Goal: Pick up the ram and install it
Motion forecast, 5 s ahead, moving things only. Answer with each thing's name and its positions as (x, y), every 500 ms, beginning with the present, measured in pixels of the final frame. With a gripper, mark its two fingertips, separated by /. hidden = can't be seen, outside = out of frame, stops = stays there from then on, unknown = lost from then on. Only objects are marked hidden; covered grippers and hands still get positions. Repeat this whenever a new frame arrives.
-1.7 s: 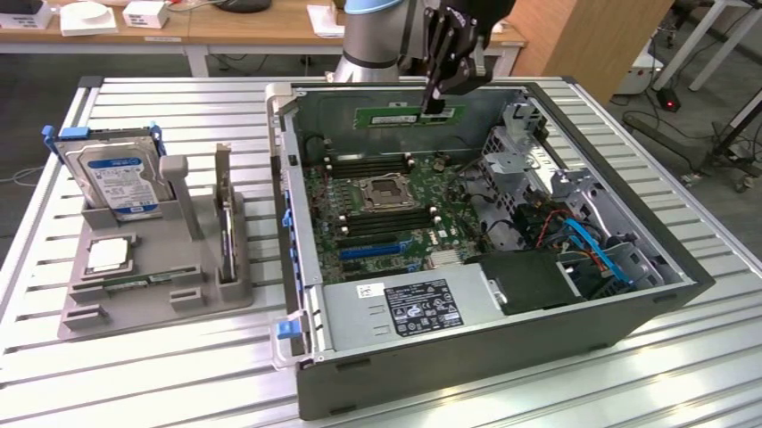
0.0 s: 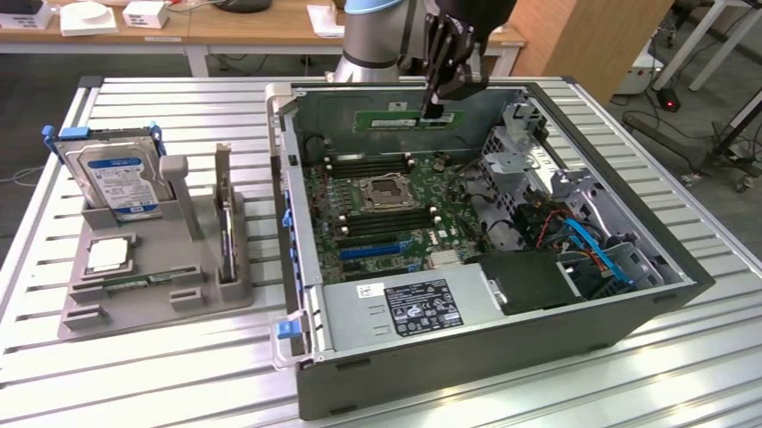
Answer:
green RAM stick: (408, 120) (408, 122) (407, 125) (407, 127) (406, 130) (406, 132) (405, 134) (404, 137) (404, 140) stops
gripper: (428, 115)/(428, 115) (428, 117)/(428, 117) (427, 120)/(427, 120) (426, 122)/(426, 123) (425, 124)/(426, 124) (425, 125)/(425, 125) (424, 127)/(425, 127) (424, 130)/(424, 130) (423, 133)/(423, 134) stops

